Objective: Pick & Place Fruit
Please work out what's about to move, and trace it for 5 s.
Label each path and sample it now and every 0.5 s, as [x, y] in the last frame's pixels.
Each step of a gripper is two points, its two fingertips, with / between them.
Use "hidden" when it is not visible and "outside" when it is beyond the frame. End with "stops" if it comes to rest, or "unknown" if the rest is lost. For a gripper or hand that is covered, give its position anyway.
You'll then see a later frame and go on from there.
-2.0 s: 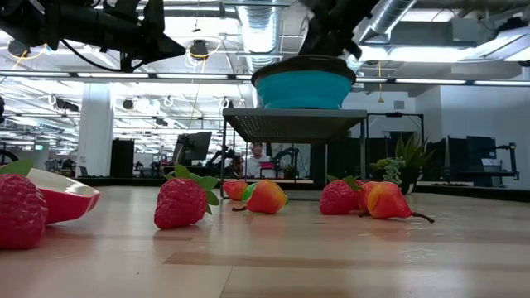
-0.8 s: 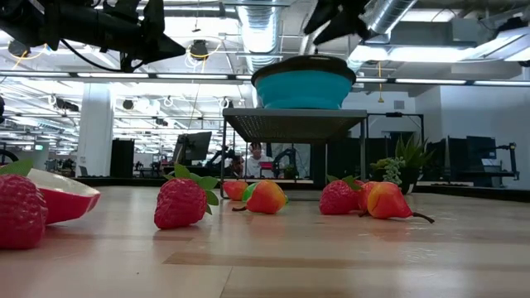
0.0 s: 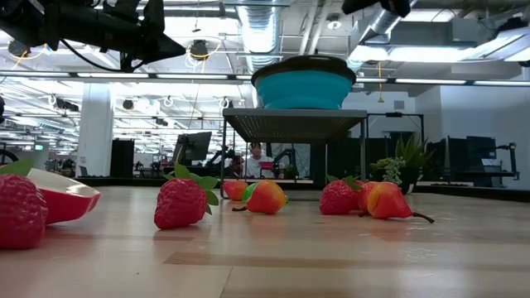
robot's right gripper: [345, 13]/[345, 15] [379, 6]/[379, 6] [418, 16]/[418, 16] [439, 20]/[439, 20] [454, 16]/[454, 16] [458, 30]/[458, 30] [448, 49]/[458, 52] [480, 23]/[519, 39] [503, 17]/outside [469, 16]/[478, 38] outside/[463, 26]

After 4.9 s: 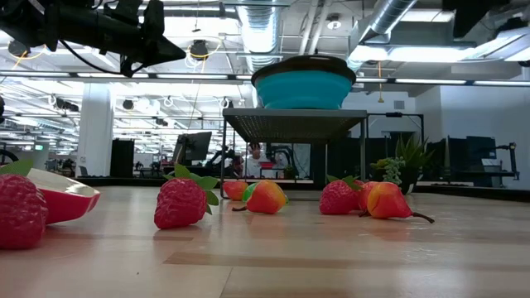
robot's right gripper: [449, 14]/[459, 38] outside outside outside outside outside outside outside outside outside outside

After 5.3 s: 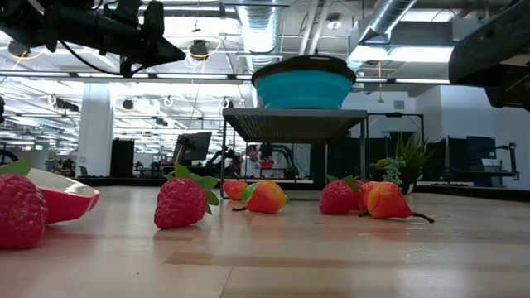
robot's right gripper: outside outside outside outside [360, 44]/[382, 53] [273, 27]/[285, 33] [274, 45]/[282, 49] [294, 67]/[301, 69] [289, 72]/[293, 76] [290, 89]/[294, 93] [290, 67]/[296, 76]

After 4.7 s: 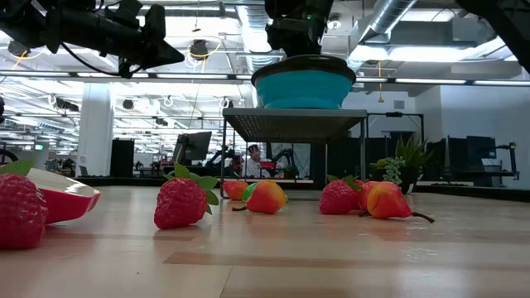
robot's left gripper: [184, 59]/[184, 59] [184, 59]/[184, 59] [184, 58]/[184, 58] [184, 57]/[184, 57] [184, 57]/[184, 57] [184, 56]/[184, 56] [184, 55]/[184, 55] [184, 55]/[184, 55] [194, 24]/[194, 24] [188, 5]/[188, 5] [188, 5]/[188, 5]
robot's right gripper: [289, 87]/[294, 94] [294, 50]/[297, 56] [302, 11]/[302, 12] outside outside outside outside outside [423, 16]/[423, 16] [437, 65]/[437, 65] [422, 112]/[422, 112]

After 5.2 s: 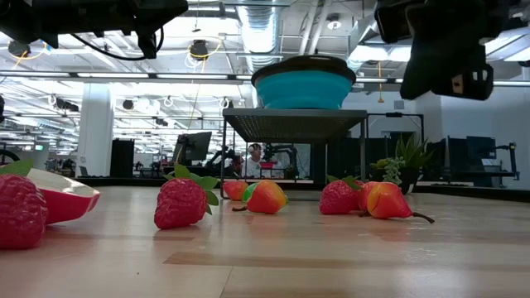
robot's right gripper: [406, 98]/[406, 98] [410, 92]/[410, 92] [401, 70]/[409, 107] outside/[397, 61] outside/[354, 30] [352, 37]/[361, 59] [372, 42]/[376, 57] [354, 53]/[373, 81] [351, 127]/[388, 152] [367, 183]/[404, 192] [362, 185]/[395, 193]

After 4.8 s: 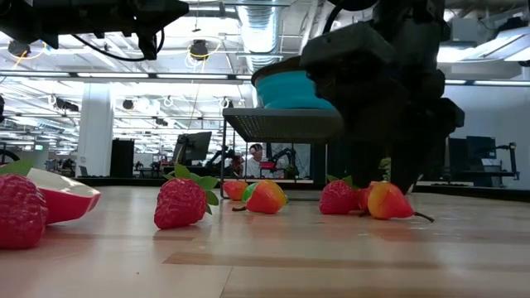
red-yellow pear: [390, 201] [390, 201] [391, 202] [390, 202] [389, 202] [376, 181] [343, 135] [275, 49] [266, 9] [282, 37] hidden
robot's right gripper: [362, 185]/[397, 194] [365, 193]/[394, 200] [379, 211]/[402, 214] [370, 208]/[382, 211] [372, 208]/[381, 211] [368, 200]/[377, 203] [327, 143]/[336, 150] [261, 42]/[269, 53] [256, 1]/[261, 11] [280, 47]/[285, 52] [291, 84]/[296, 86]

